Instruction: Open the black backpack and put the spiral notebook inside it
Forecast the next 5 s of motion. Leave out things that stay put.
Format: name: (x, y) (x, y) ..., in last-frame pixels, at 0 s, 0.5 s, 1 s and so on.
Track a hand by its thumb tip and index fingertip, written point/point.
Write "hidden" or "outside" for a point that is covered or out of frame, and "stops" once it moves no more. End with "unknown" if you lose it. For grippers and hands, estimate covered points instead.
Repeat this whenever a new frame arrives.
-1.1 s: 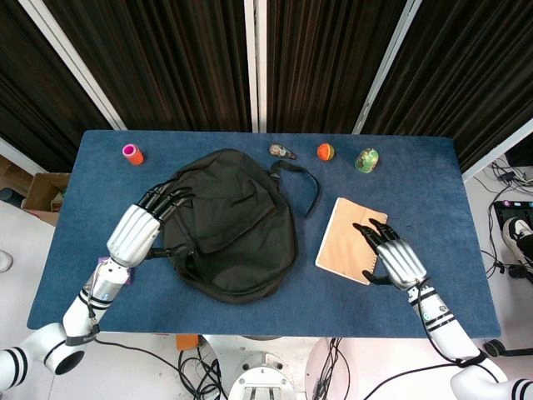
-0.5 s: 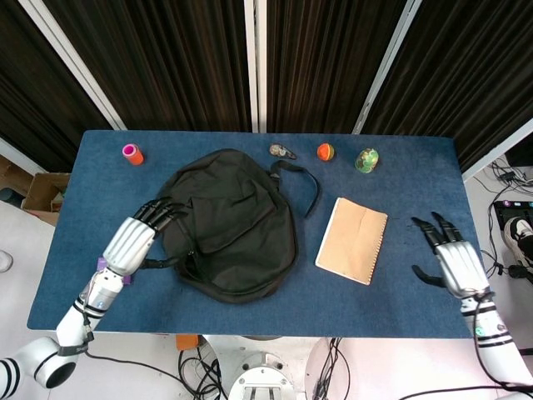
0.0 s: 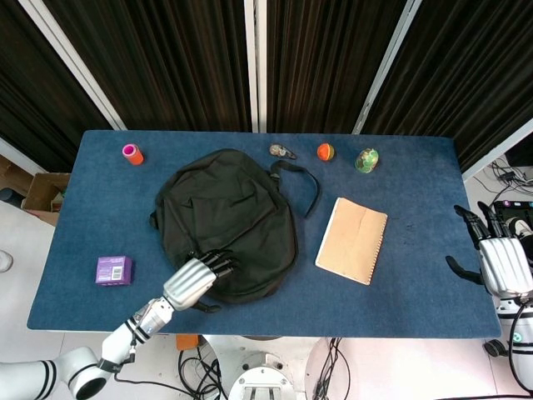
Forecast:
tan spiral notebook: (351, 240) (351, 240) (351, 240) (351, 240) (351, 240) (351, 240) (349, 238) (344, 231) (334, 218) (328, 210) (325, 209)
left robot hand: (220, 308)/(235, 267) (233, 284)/(247, 259) (239, 269)/(245, 248) (225, 241)/(228, 223) (198, 205)/(202, 188) (200, 209)/(206, 193) (203, 213)/(210, 197) stops
right robot hand: (446, 257)/(455, 206) (444, 259)/(454, 208) (446, 260)/(456, 211) (428, 264)/(430, 219) (397, 268)/(386, 232) (371, 264)/(354, 236) (369, 262)/(353, 237) (361, 254)/(349, 235) (348, 240)/(337, 221) (335, 229)/(324, 210) (329, 228)/(323, 210)

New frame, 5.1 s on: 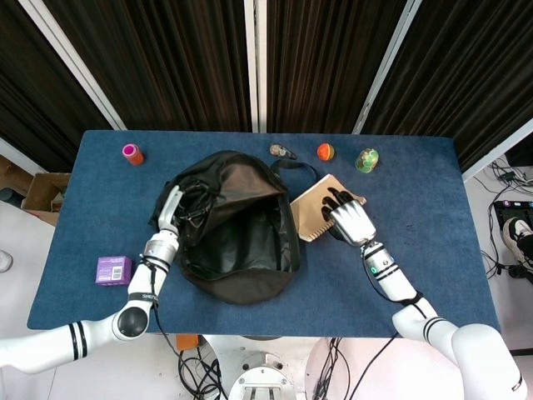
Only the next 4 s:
tan spiral notebook: (325, 208) (331, 219) (323, 236) (274, 247) (252, 238) (243, 240) (239, 243) (240, 245) hidden
left robot hand: (205, 212)/(211, 197) (205, 215)/(211, 198) (209, 216)/(217, 201) (205, 214)/(212, 199) (201, 212)/(208, 197) (199, 213)/(208, 197) (197, 216)/(205, 200) (204, 229)/(213, 213) (212, 264)/(224, 229)
right robot hand: (328, 227)/(322, 210) (340, 240)/(334, 224) (340, 259)/(331, 249) (297, 263)/(287, 253) (268, 248)/(258, 238) (261, 243)/(251, 232) (259, 239)/(244, 221) (323, 248)/(305, 214) (407, 252)/(403, 207)

